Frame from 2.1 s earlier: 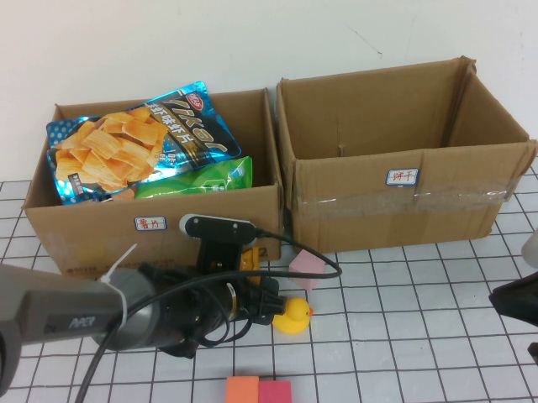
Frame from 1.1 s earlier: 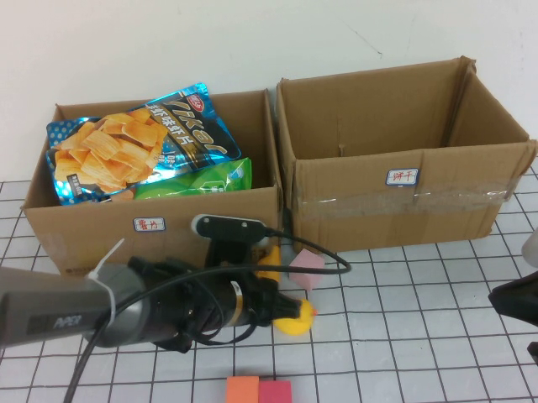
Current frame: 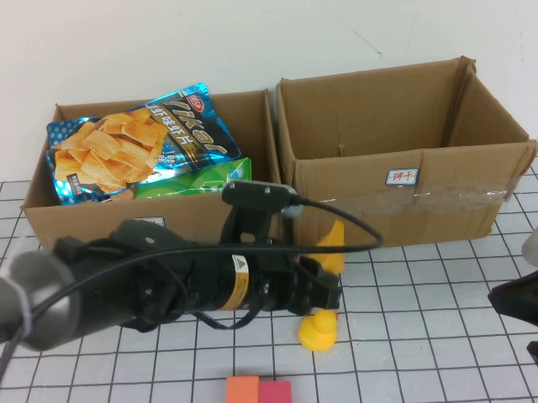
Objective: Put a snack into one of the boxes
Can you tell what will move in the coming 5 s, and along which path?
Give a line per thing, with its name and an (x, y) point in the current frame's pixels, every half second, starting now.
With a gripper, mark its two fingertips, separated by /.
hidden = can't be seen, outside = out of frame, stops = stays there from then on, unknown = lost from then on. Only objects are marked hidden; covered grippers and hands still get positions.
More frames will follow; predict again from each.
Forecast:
small yellow snack packet: (329, 252) (339, 203) (353, 144) (365, 97) hidden hidden hidden hidden hidden hidden hidden
robot's left gripper: (317, 268)/(336, 273) (338, 205)/(358, 212) (352, 92)/(373, 98) (336, 93)/(378, 104) outside outside outside outside outside outside outside
robot's right gripper: (497, 280)/(497, 280) (498, 276)/(498, 276) (496, 272)/(496, 272) (496, 269)/(496, 269) (495, 272)/(495, 272) (494, 275)/(494, 275) (494, 275)/(494, 275) (506, 273)/(506, 273) outside outside outside

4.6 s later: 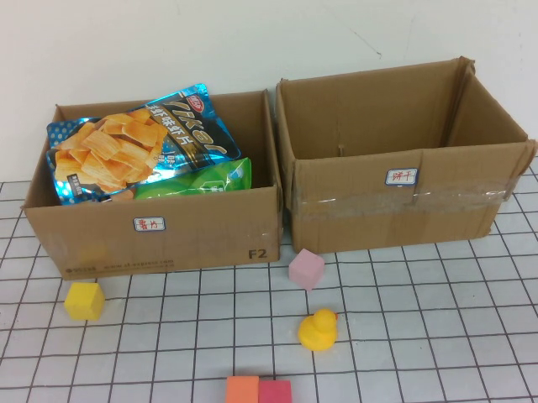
robot's left gripper: outside outside (17, 390)/(17, 390) outside outside outside outside outside outside stops

